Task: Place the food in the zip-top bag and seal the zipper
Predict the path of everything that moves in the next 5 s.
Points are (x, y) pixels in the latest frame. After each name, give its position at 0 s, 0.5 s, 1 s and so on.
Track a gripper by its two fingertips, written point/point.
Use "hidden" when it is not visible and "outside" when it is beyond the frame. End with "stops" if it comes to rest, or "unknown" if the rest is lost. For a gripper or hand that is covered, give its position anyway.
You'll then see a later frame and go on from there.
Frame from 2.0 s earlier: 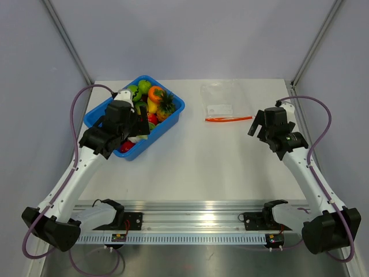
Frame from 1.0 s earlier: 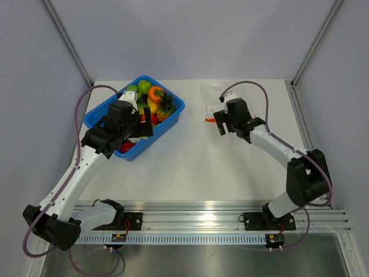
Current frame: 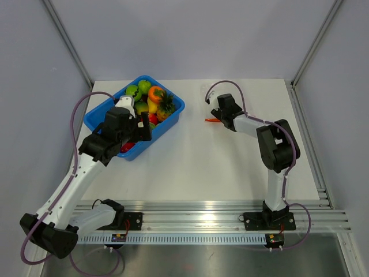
clear zip-top bag with orange zipper: (225, 101) (225, 101) (225, 101) (228, 102) (233, 106) (233, 120) (233, 134) (233, 139) stops
robot's left gripper: (130, 132)/(151, 130) (129, 132)/(150, 131) (130, 133)/(151, 132) (130, 134)/(151, 133) (134, 139)/(155, 140) (181, 139)/(197, 142) (196, 139)/(212, 141) (207, 134)/(218, 135) (215, 134)/(215, 134) (214, 136)/(214, 136) (212, 138)/(212, 138)
robot's right gripper: (228, 117)/(236, 108) (226, 122)/(236, 112) (226, 122)/(235, 112) (228, 118)/(233, 113) (230, 107)/(230, 107) (226, 116)/(226, 116) (223, 128)/(223, 128) (223, 134)/(223, 134) (220, 135)/(230, 137) (214, 135)/(227, 136) (225, 137)/(225, 137)

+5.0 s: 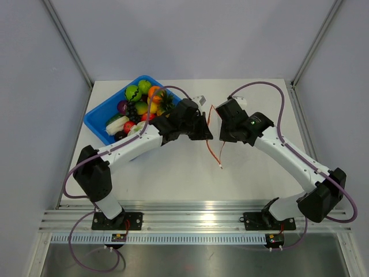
clear zip-top bag with orange zipper: (231, 140) (226, 129) (223, 137) (225, 140) stops
robot's left gripper: (212, 138)/(212, 138) (204, 130)/(204, 130) (200, 138)/(200, 138) (197, 135)/(204, 139) (182, 121)/(192, 125) (135, 112)/(148, 108) (132, 116)/(146, 111) (144, 101)/(157, 93) (150, 101)/(161, 95) (151, 97)/(157, 94) (139, 90)/(148, 87)
robot's right gripper: (225, 137)/(225, 137) (241, 119)/(241, 119) (239, 133)/(239, 133) (227, 134)/(227, 134) (224, 134)/(224, 134) (224, 132)/(224, 132) stops

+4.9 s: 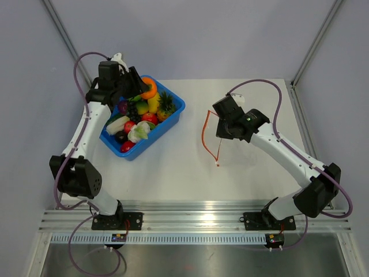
clear zip-top bag with orange zipper: (225, 141) (221, 141) (216, 141) (212, 142) (210, 143) (208, 141) stops
orange toy fruit: (146, 88) (184, 126) (200, 134) (204, 132) (218, 151) (213, 150) stops
toy pineapple: (165, 107) (165, 107) hidden hidden hidden (165, 107) (165, 107) (164, 105) (159, 79) (178, 107) (191, 119)
robot's left gripper: (139, 90)/(148, 87) (177, 125)/(184, 125) (194, 133)/(201, 133) (199, 129)/(207, 129) (187, 120)/(199, 124) (156, 108)/(174, 111) (159, 105)/(174, 108) (165, 102)/(165, 102) (151, 72)/(152, 72) (168, 103)/(169, 103) (182, 114)/(182, 114)
robot's right gripper: (221, 134)/(221, 134) (217, 134)/(217, 134) (214, 133)/(214, 133) (209, 133)/(209, 133) (213, 133)/(213, 133) (214, 133)/(214, 133) (213, 133)/(213, 133) stops

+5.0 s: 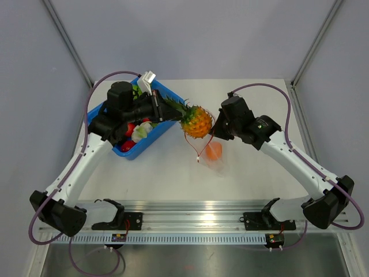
clear zip-top bag with orange zipper: (207, 141) (207, 141) (205, 142) (205, 148) (206, 147) (207, 146) (205, 132) (208, 139) (205, 134) (198, 146) (209, 126)
orange toy fruit: (214, 150) (216, 151) (213, 152) (219, 156) (219, 153) (221, 151) (206, 140) (219, 146) (205, 136) (189, 149) (209, 121)
toy pineapple: (191, 118) (194, 126) (197, 135) (203, 150) (203, 148) (205, 149) (204, 135) (203, 144) (204, 143) (197, 155) (211, 140)
robot's left gripper: (180, 114)/(181, 114) (186, 121)/(187, 121) (194, 128)/(195, 128) (186, 121)/(199, 125) (170, 140)/(181, 142) (183, 142)/(183, 142) (195, 126)/(195, 126) (195, 134)/(195, 134) (201, 134)/(201, 134) (199, 142)/(199, 142) (198, 120)/(198, 120)
robot's right gripper: (211, 132)/(211, 132) (214, 134)/(214, 134) (209, 130)/(209, 130) (208, 130)/(208, 130) (209, 130)/(209, 130) (210, 131)/(210, 131) (211, 129)/(211, 129) (210, 128)/(210, 128) (212, 134)/(212, 134) (212, 146)/(212, 146) (215, 122)/(215, 122)

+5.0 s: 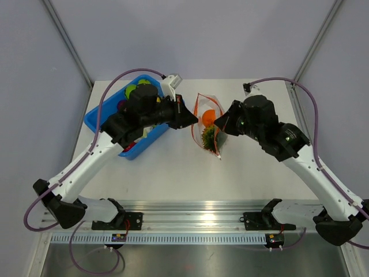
clear zip-top bag with orange zipper: (210, 125) (210, 141) (218, 143) (218, 148) (213, 146) (205, 142) (201, 140) stops
orange toy fruit: (210, 118) (206, 137) (220, 140) (223, 149) (218, 147) (206, 140) (204, 139) stops
toy pineapple: (213, 138) (211, 151) (225, 155) (225, 161) (219, 158) (209, 152) (206, 152) stops
robot's left gripper: (198, 120)/(198, 120) (202, 139)/(202, 139) (204, 133)/(204, 133) (198, 140)/(198, 140) (197, 136)/(197, 136) (187, 120)/(198, 123) (137, 98)/(153, 95) (123, 101)/(141, 95) (122, 97)/(139, 90) stops
robot's right gripper: (215, 122)/(215, 122) (219, 132)/(219, 132) (224, 127)/(224, 127) (218, 133)/(220, 133) (217, 130)/(217, 130) (209, 125)/(209, 125) (207, 125)/(207, 125) (206, 126)/(206, 126) stops

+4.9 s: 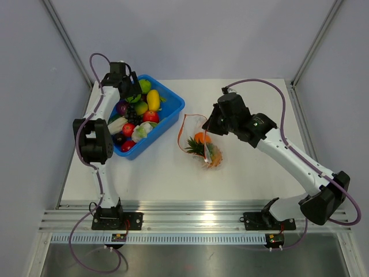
clear zip-top bag with orange zipper: (201, 141) (200, 143) (202, 143) (205, 144) (206, 146) (205, 147) (202, 149) (202, 150) (202, 151) (204, 151) (206, 150)
orange toy fruit: (202, 140) (201, 141) (204, 142) (210, 145) (216, 147) (217, 148) (213, 148) (211, 148) stops
toy pineapple: (205, 152) (205, 153) (206, 154) (210, 157) (209, 159) (208, 160) (208, 161) (208, 161) (208, 162) stops
small green striped toy watermelon: (133, 95) (154, 102) (186, 127) (198, 134) (203, 133) (207, 137) (208, 140) stops
robot's left gripper: (125, 97)/(139, 93) (137, 96)/(154, 95) (180, 127)/(193, 133) (190, 133)/(203, 138) (198, 130)/(212, 133) (198, 130)/(216, 133) (192, 130)/(208, 135) (194, 136)/(194, 136) (156, 112)/(170, 112) (137, 92)/(153, 88) (137, 89)/(152, 85)
robot's right gripper: (204, 127)/(204, 127) (207, 130)/(207, 130) (209, 131)/(209, 131) (212, 129)/(212, 129) (211, 129)/(211, 129) (212, 132)/(212, 132) (212, 132)/(212, 132) (212, 132)/(212, 132) (212, 137)/(212, 137) (214, 134)/(214, 134) (214, 133)/(214, 133)

